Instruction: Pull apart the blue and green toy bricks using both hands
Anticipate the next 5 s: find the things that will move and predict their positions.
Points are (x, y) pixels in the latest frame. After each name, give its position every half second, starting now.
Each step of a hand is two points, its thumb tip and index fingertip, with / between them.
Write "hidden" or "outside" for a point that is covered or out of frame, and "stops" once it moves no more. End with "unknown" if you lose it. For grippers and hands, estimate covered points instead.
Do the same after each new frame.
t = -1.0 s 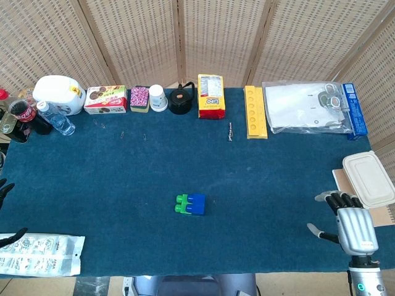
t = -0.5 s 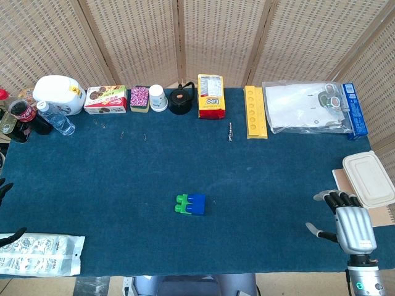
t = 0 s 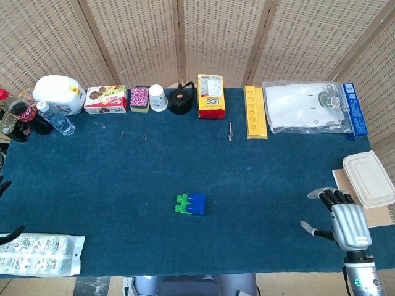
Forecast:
left robot hand: (24, 227)/(11, 182) (20, 223)/(7, 178) (20, 220)/(9, 175) (16, 222)/(5, 176) (8, 225)/(0, 180) (6, 227)/(0, 182) (3, 228)/(0, 183) (12, 228)/(4, 182) (59, 215)/(65, 181) (119, 207)/(128, 186) (156, 206)/(167, 188)
right robot hand: (301, 223)/(308, 197) (252, 227)/(246, 184) (219, 229)/(208, 183) (203, 223)/(193, 180) (198, 215)/(188, 176) (199, 210)/(192, 179) (196, 211)/(192, 185) (192, 215)/(191, 189) (195, 218)/(198, 191) (197, 220)/(200, 191) (200, 218)/(203, 189)

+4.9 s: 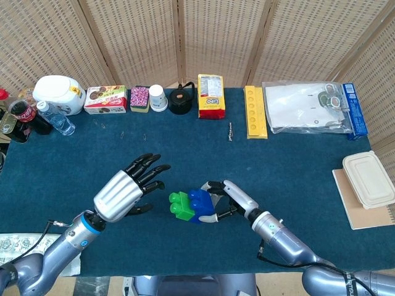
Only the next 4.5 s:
green toy brick: (181, 206) (183, 206) (183, 209) (176, 208) (146, 206) (135, 205) (146, 203) (170, 191) stops
blue toy brick: (201, 206) (202, 205) (203, 205) (204, 202) (211, 197) (223, 197) (226, 205) (222, 196) stops
left robot hand: (152, 206)/(163, 187) (173, 208)/(185, 191) (174, 211)/(187, 197) (166, 211)/(179, 197) (136, 210)/(148, 196) (125, 211)/(136, 196) (138, 209)/(147, 195) (131, 202)/(149, 165) (75, 212)/(76, 170) (41, 218)/(32, 173)
right robot hand: (199, 218)/(202, 189) (201, 218)/(204, 189) (203, 218)/(205, 188) (205, 215)/(208, 186) (213, 210)/(216, 183) (225, 210)/(226, 185) (235, 207)/(231, 168) (248, 190)/(249, 155) (278, 195)/(282, 162) (296, 197)/(302, 167)

